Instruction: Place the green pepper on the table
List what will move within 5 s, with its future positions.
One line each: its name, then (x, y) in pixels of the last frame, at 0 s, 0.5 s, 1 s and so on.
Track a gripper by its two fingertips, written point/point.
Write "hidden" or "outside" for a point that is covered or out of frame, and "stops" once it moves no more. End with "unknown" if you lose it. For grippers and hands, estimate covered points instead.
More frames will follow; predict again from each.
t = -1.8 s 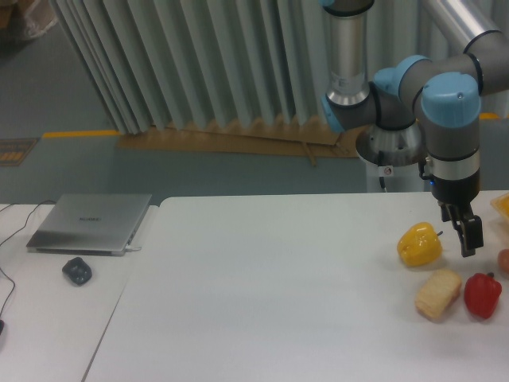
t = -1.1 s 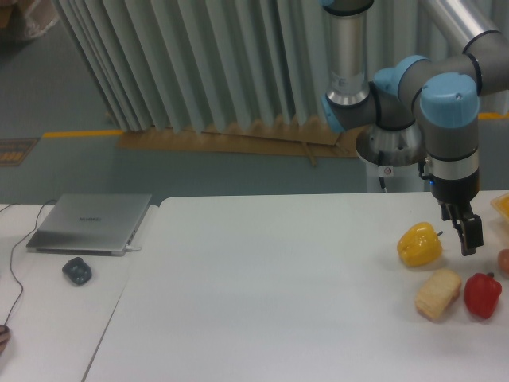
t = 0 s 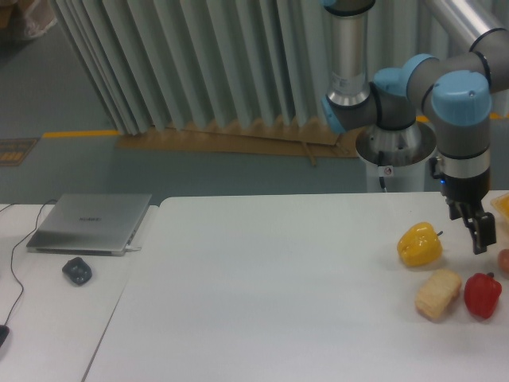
gripper: (479, 253)/(456, 221) outside/(479, 224) outside outside outside outside outside outside outside outside outside

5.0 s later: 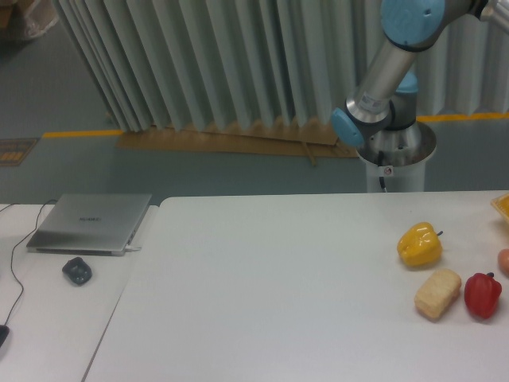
green bell pepper: hidden hidden hidden hidden hidden hidden hidden hidden (484, 289) (482, 312) (480, 324)
gripper: outside outside outside outside outside outside outside (493, 279)/(478, 260) (501, 303)/(485, 284) (503, 332)/(486, 312) (490, 337)/(473, 316)

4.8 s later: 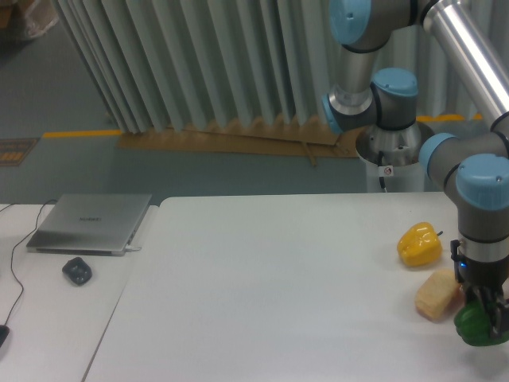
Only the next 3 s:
green bell pepper: (481, 324) (478, 323) (475, 324) (468, 330) stops
gripper: (492, 337)/(475, 317) (488, 334)/(471, 313) (489, 336)/(468, 312) (500, 335)/(467, 300) (501, 332)/(467, 297) (496, 294)/(464, 261) (459, 244)/(435, 211)

